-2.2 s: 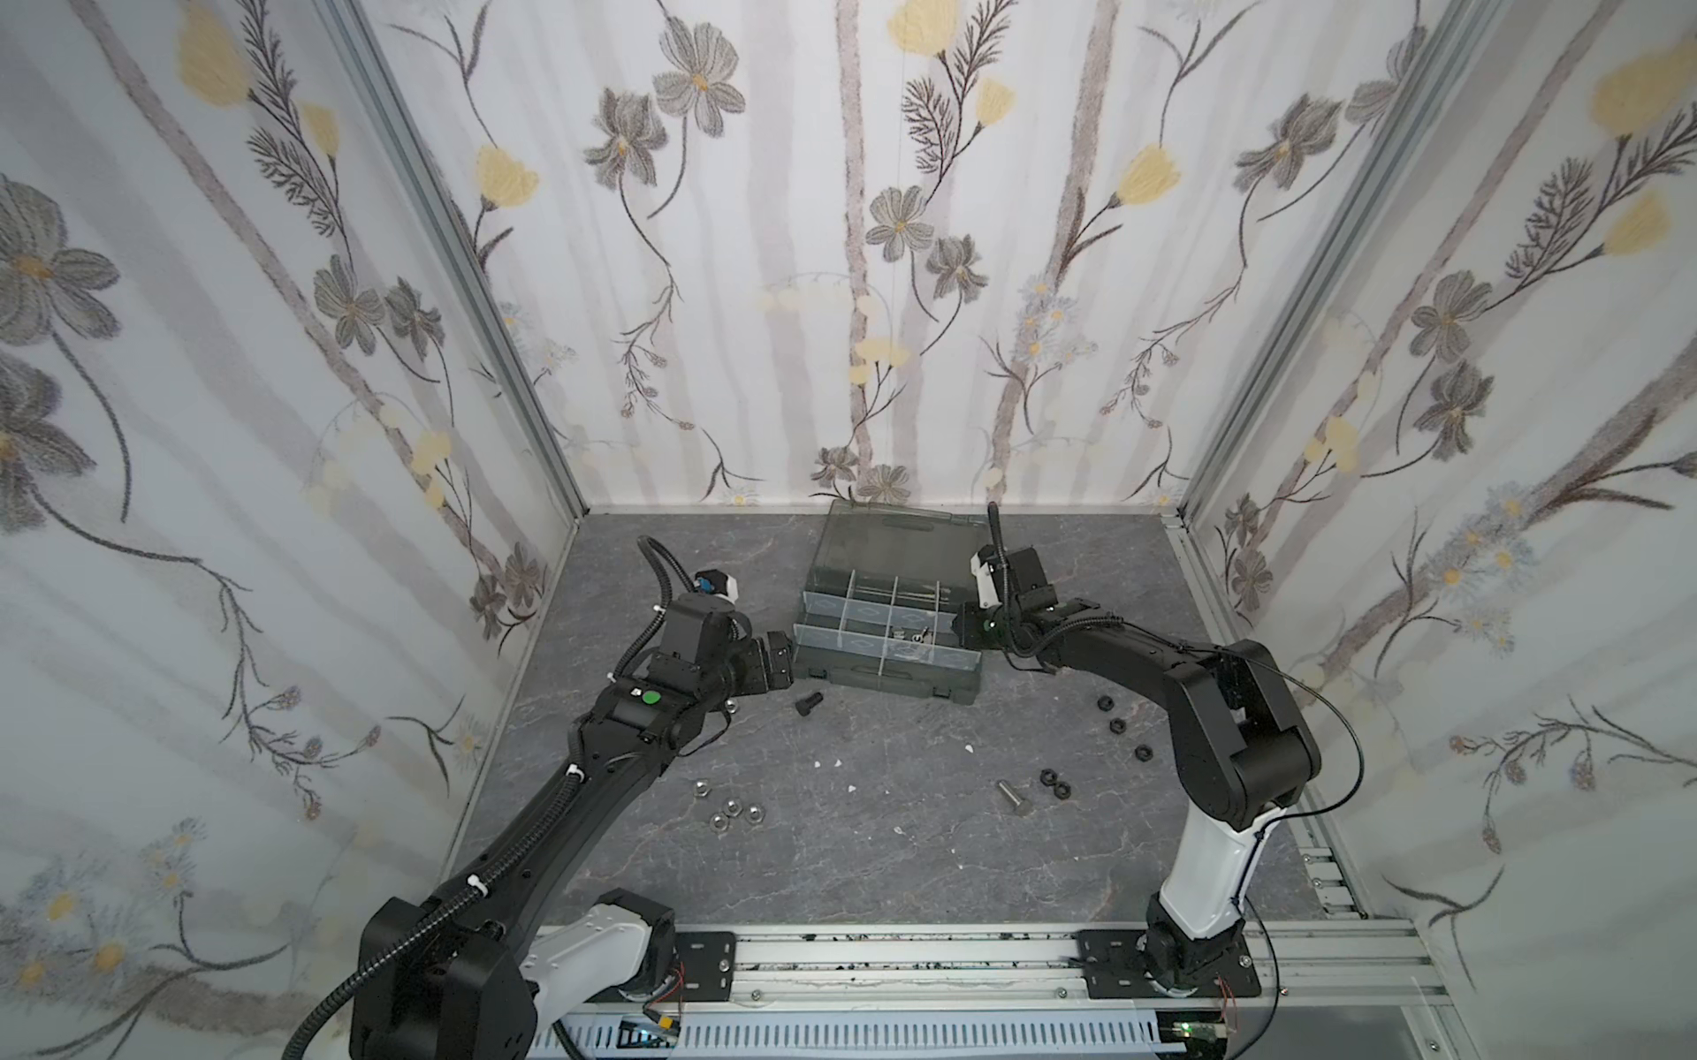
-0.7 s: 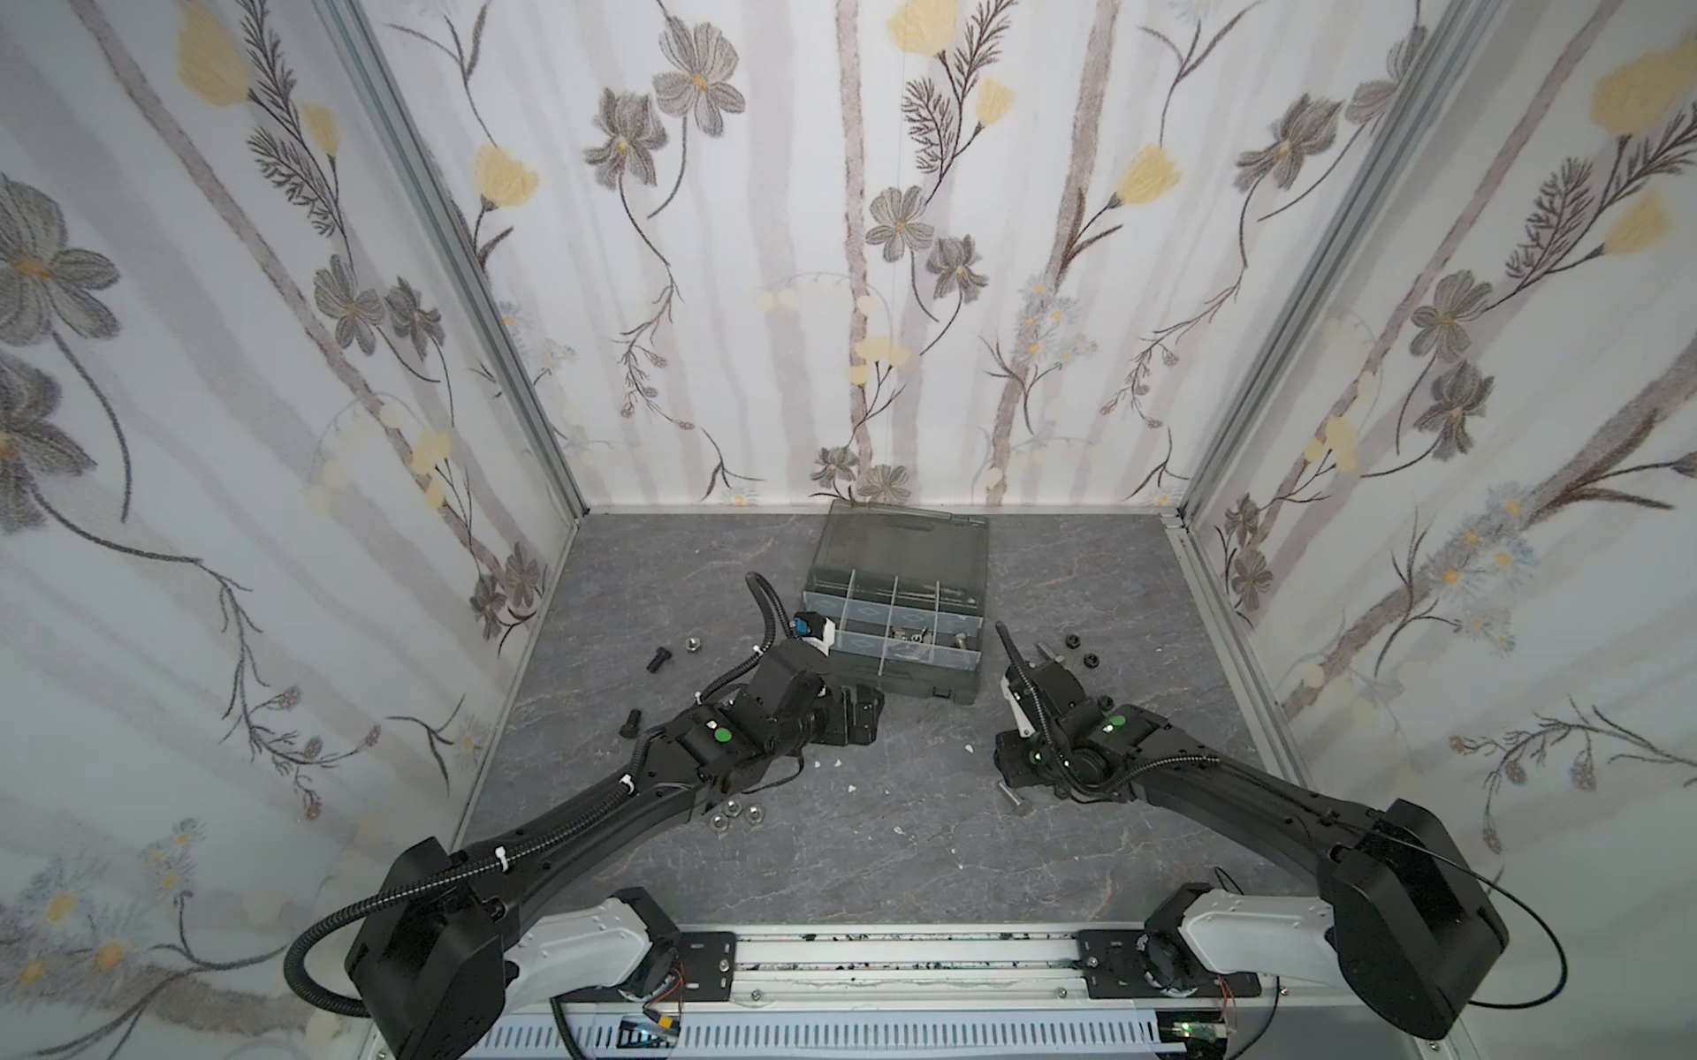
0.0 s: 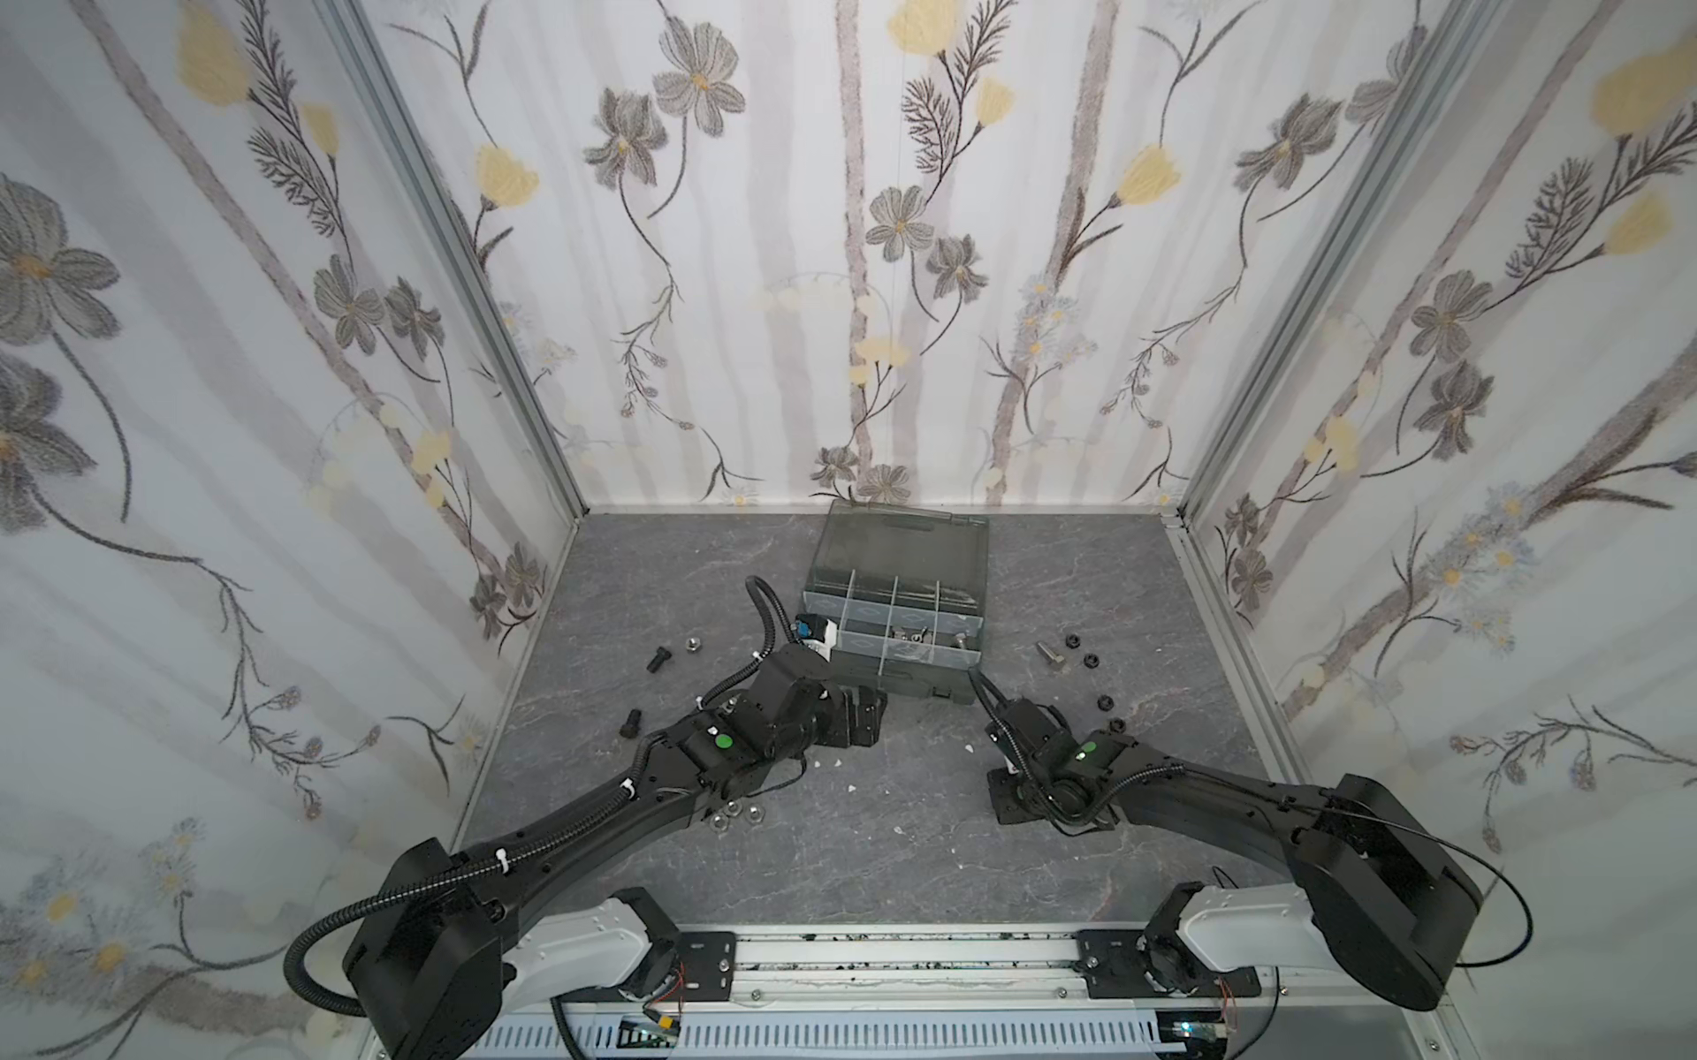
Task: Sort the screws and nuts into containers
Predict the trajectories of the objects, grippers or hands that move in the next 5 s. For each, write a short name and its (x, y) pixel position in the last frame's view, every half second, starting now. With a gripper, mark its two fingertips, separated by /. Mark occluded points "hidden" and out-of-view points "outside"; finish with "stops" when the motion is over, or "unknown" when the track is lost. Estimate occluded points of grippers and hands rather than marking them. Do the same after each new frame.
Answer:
left gripper: (886, 700)/(878, 734) (878, 700)/(870, 737) (867, 700)/(856, 739) (843, 692)/(838, 729) (843, 662)/(838, 697) (839, 664)/(834, 699) (845, 667)/(839, 700) (856, 670)/(849, 701) (867, 673)/(859, 702) (864, 678)/(856, 708) (856, 684)/(848, 715)
right gripper: (1000, 814)/(992, 792) (989, 806)/(984, 790) (968, 755)/(963, 739) (957, 662)/(955, 647) (941, 628)/(939, 612) (941, 632)/(937, 610) (965, 638)/(961, 615) (1003, 646)/(1001, 624) (1042, 655)/(1042, 633) (1023, 662)/(1023, 641) (1023, 660)/(1023, 647)

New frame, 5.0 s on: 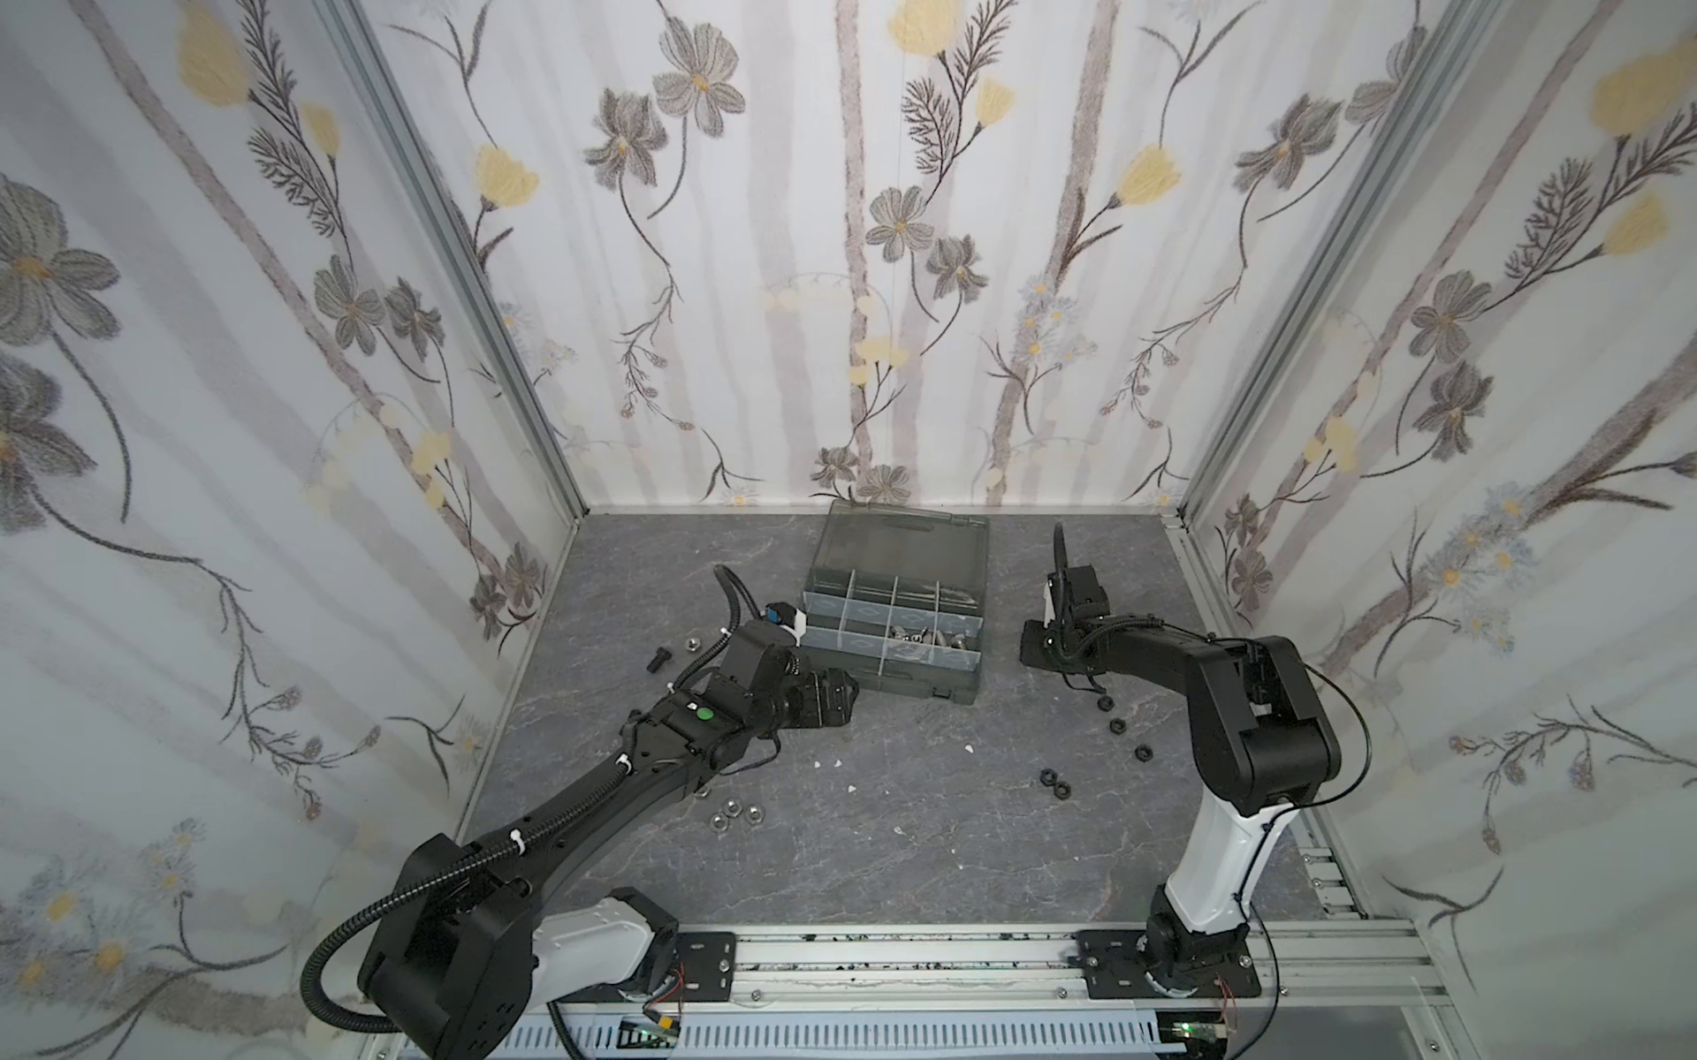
left gripper: (856, 684)/(848, 715) (848, 690)/(841, 722) (839, 697)/(833, 729) (829, 712)/(824, 744) (825, 721)/(819, 753) (828, 710)/(824, 740) (830, 702)/(826, 730) (835, 702)/(829, 726) (844, 705)/(838, 726) (853, 711)/(848, 729) (863, 716)/(858, 733)
right gripper: (1023, 660)/(1023, 647) (1012, 648)/(1012, 634) (1001, 636)/(1001, 622) (976, 631)/(975, 617) (958, 634)/(954, 614) (961, 634)/(957, 611) stops

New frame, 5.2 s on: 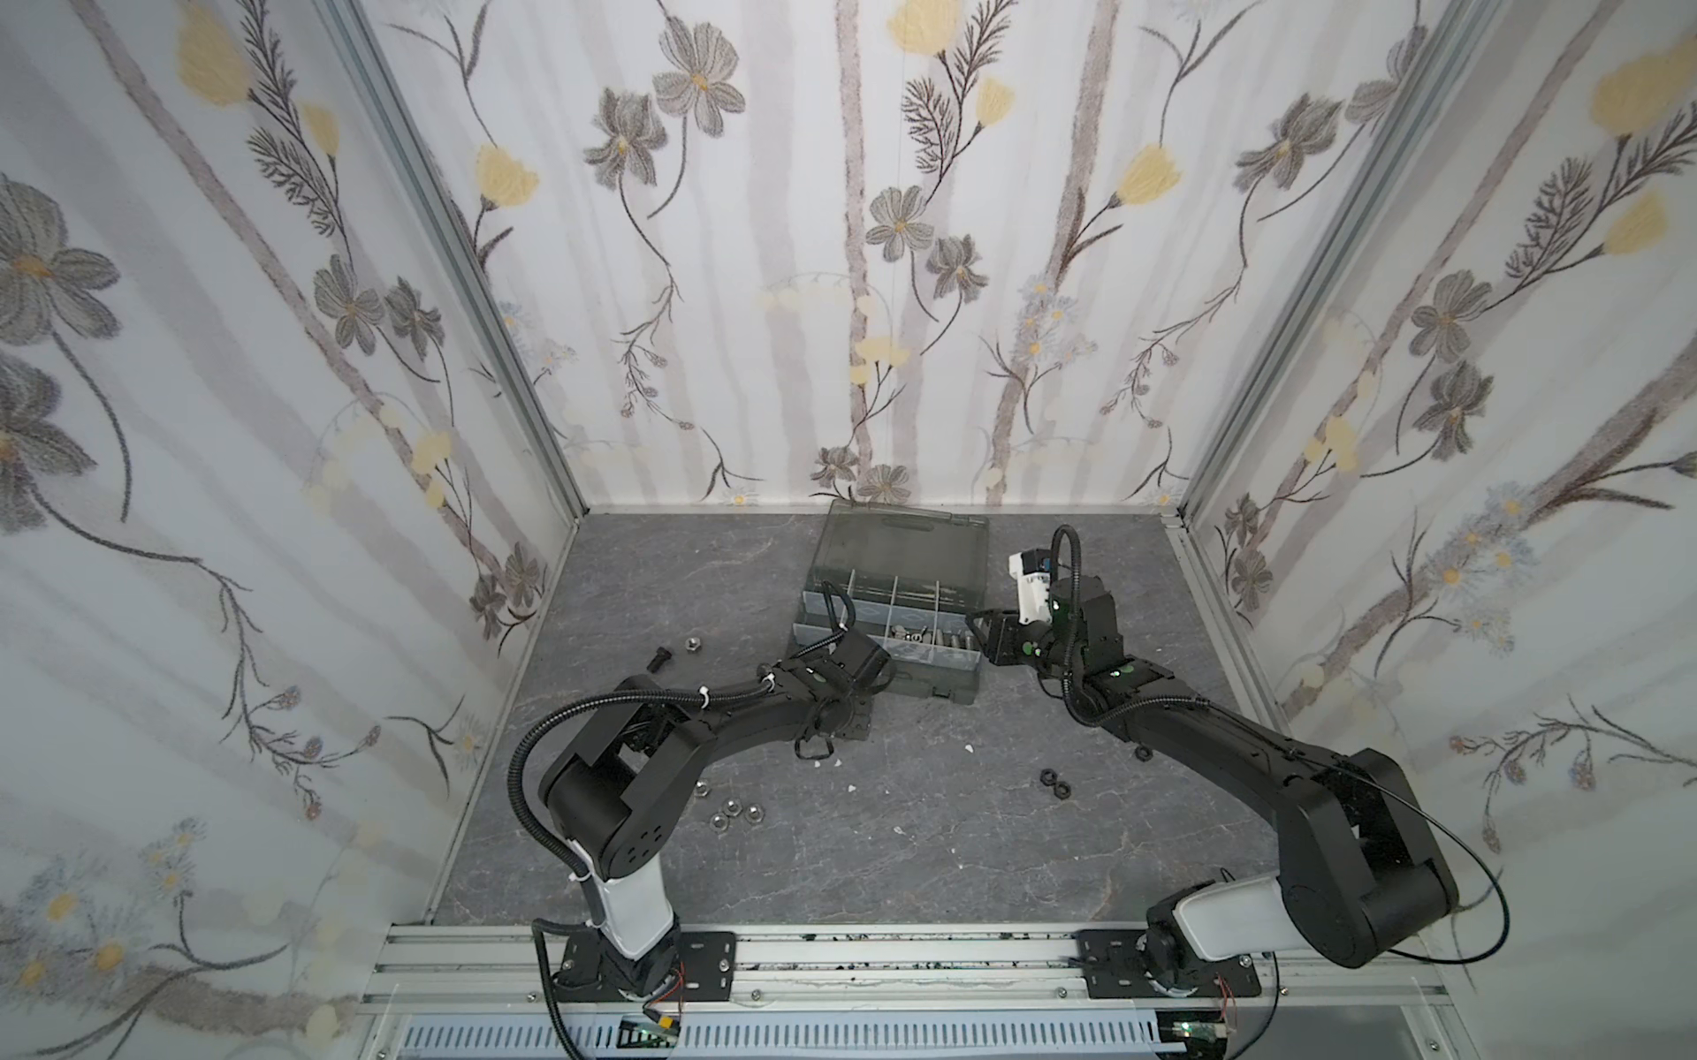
left gripper: (867, 718)/(862, 734) (885, 696)/(880, 711) (903, 675)/(898, 688) (897, 653)/(892, 666) (885, 631)/(880, 644) (875, 613)/(870, 632) (853, 604)/(848, 625) (770, 608)/(773, 629) (709, 628)/(713, 649) (678, 641)/(682, 662) (674, 651)/(676, 670)
right gripper: (971, 633)/(968, 617) (971, 633)/(967, 617) (971, 633)/(965, 617) (970, 633)/(965, 617) (968, 633)/(965, 617) (964, 633)/(961, 617) (933, 639)/(928, 623) (850, 678)/(851, 665) (843, 714)/(847, 705) (838, 729)/(843, 718) (838, 728)/(843, 718)

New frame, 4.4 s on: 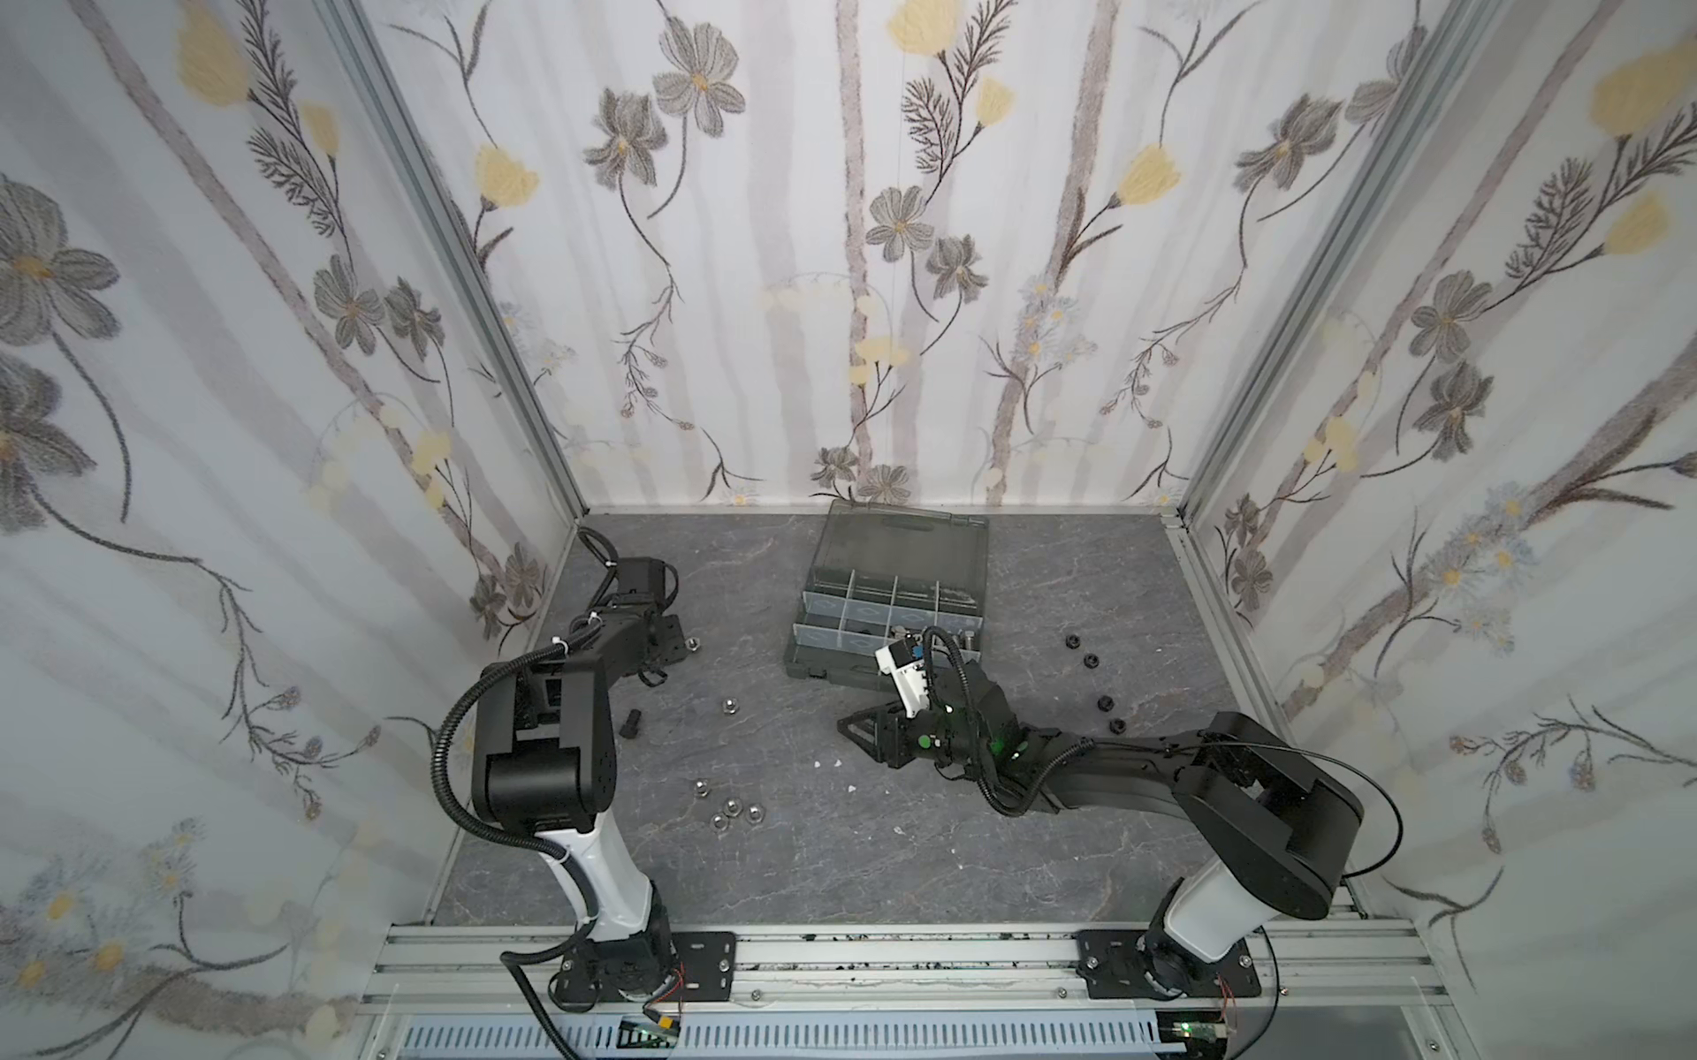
left gripper: (679, 639)/(684, 660) (674, 649)/(676, 670) (676, 657)/(676, 670) (678, 655)/(678, 668) (689, 644)/(689, 657) (749, 631)/(747, 644) (813, 621)/(809, 634) (858, 617)/(852, 631) (875, 617)/(868, 632) (876, 609)/(868, 628) (847, 604)/(841, 625)
right gripper: (838, 729)/(843, 718) (838, 729)/(843, 718) (838, 726)/(843, 715) (840, 724)/(845, 713) (845, 719)/(850, 709) (880, 695)/(883, 684) (924, 693)/(926, 682) (947, 698)/(950, 688) (947, 701)/(950, 691) (940, 702)/(943, 692) (907, 718)/(911, 708)

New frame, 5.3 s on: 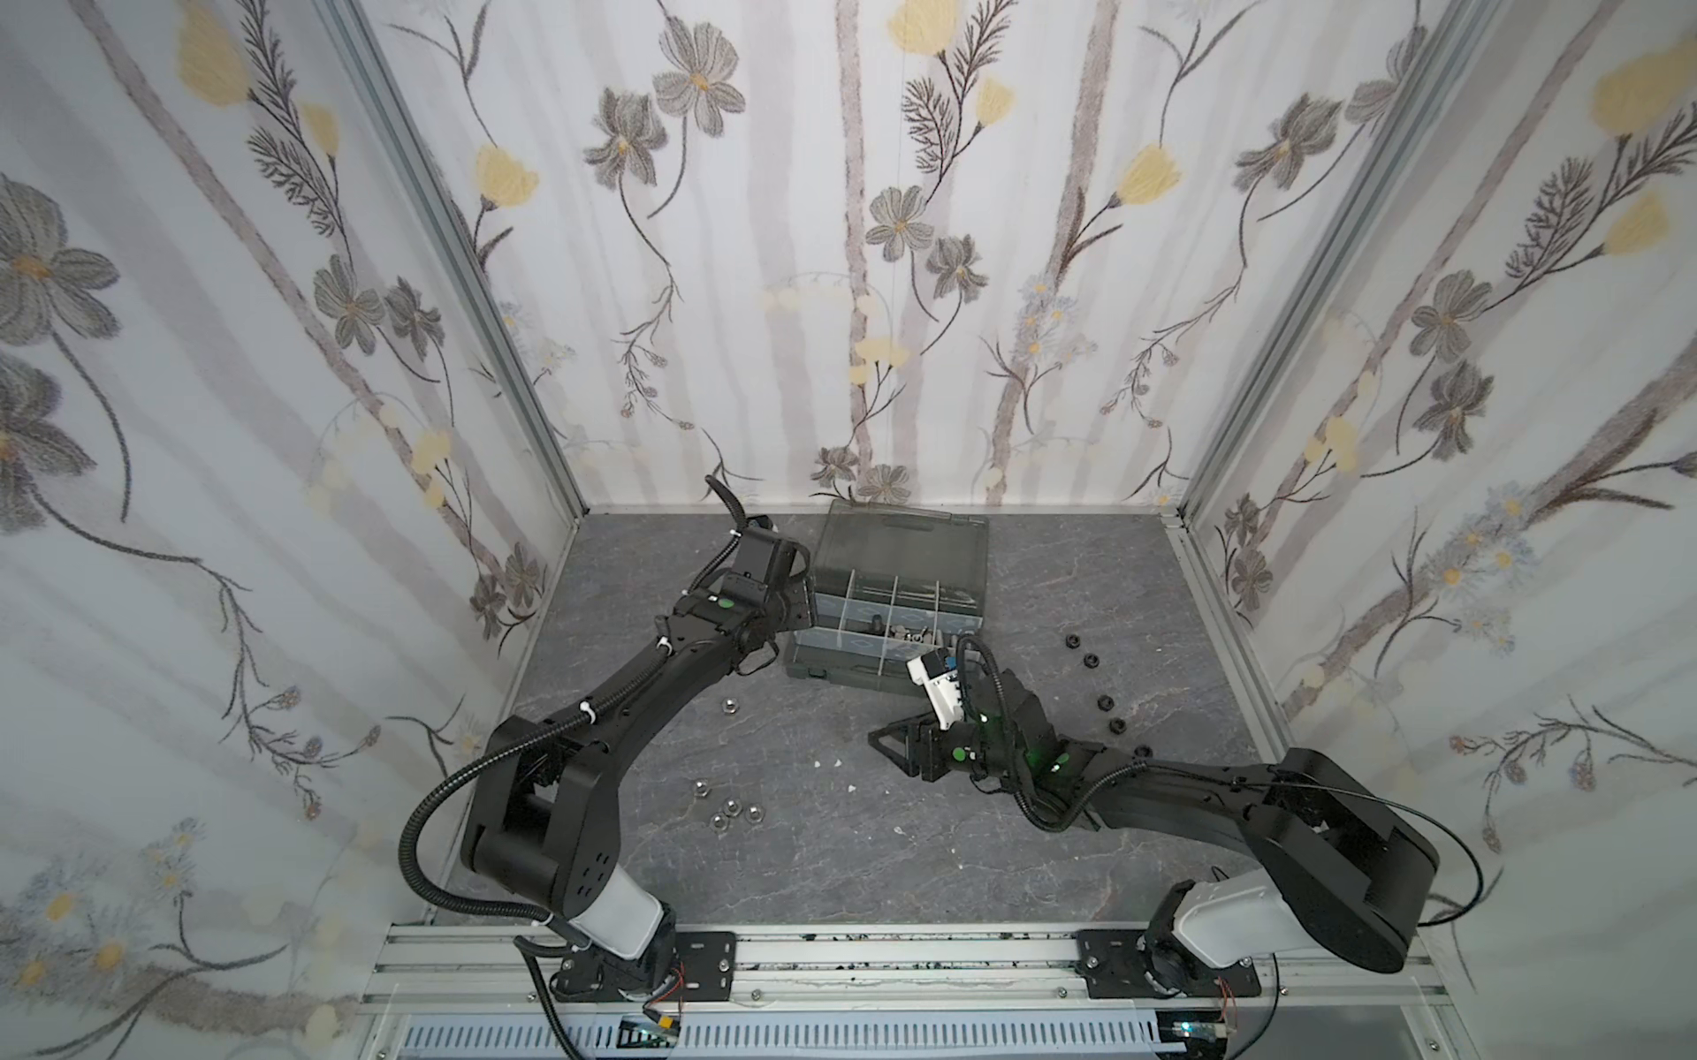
left gripper: (809, 607)/(806, 628) (722, 633)/(728, 655) (656, 671)/(666, 692) (662, 691)/(668, 711) (663, 702)/(665, 718) (666, 703)/(666, 717) (671, 701)/(671, 714) (699, 681)/(699, 695) (743, 655)/(743, 668) (800, 632)/(797, 645) (851, 612)/(845, 625)
right gripper: (867, 742)/(872, 731) (847, 760)/(852, 750) (858, 754)/(864, 743) (864, 750)/(870, 739) (867, 746)/(873, 735) (871, 742)/(876, 731) (872, 742)/(877, 731) (878, 730)/(883, 719) (889, 709)/(894, 699) (922, 696)/(925, 685) (947, 695)/(949, 684)

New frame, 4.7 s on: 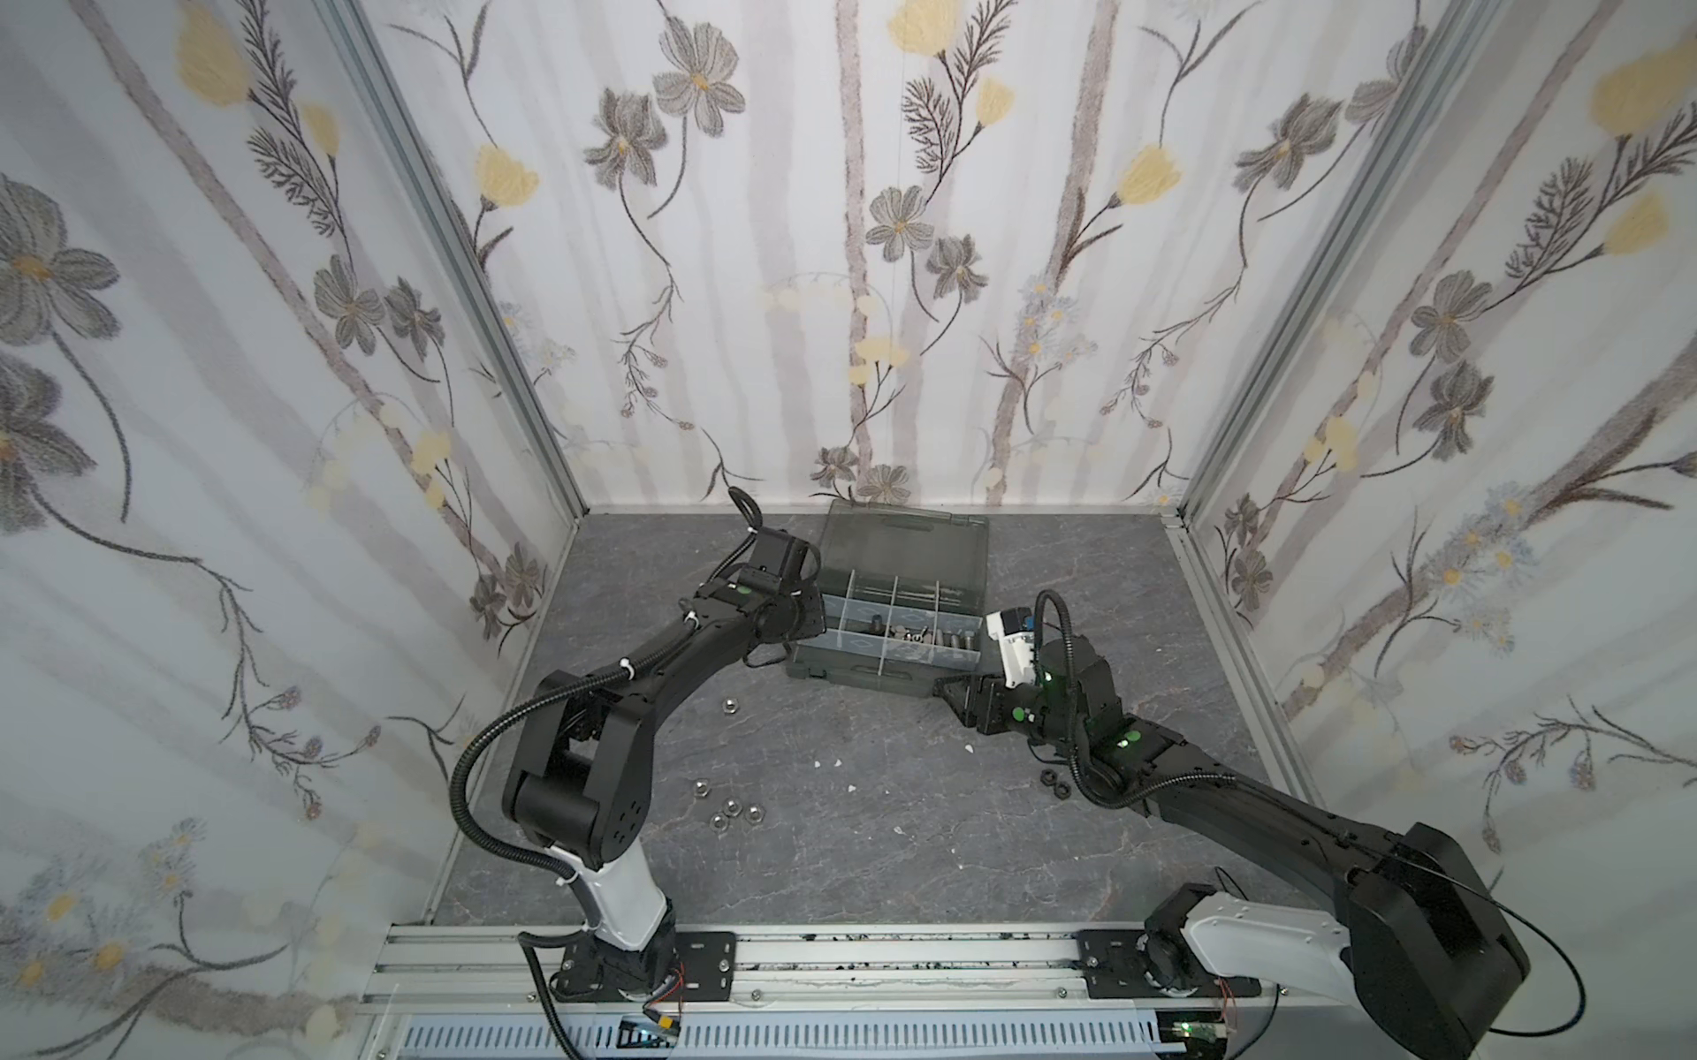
left gripper: (822, 620)/(817, 633) (870, 607)/(864, 620) (880, 614)/(872, 630) (876, 586)/(872, 613) (839, 574)/(837, 617) (803, 599)/(796, 655) (781, 623)/(775, 688) (760, 626)/(761, 694) stops
right gripper: (939, 692)/(941, 681) (952, 697)/(955, 686) (952, 697)/(955, 686) (937, 695)/(940, 684) (863, 731)/(864, 719) (794, 798)/(783, 780) (769, 809)/(756, 792) (758, 821)/(745, 805) (756, 828)/(746, 815) (760, 828)/(752, 817) (800, 787)/(792, 776)

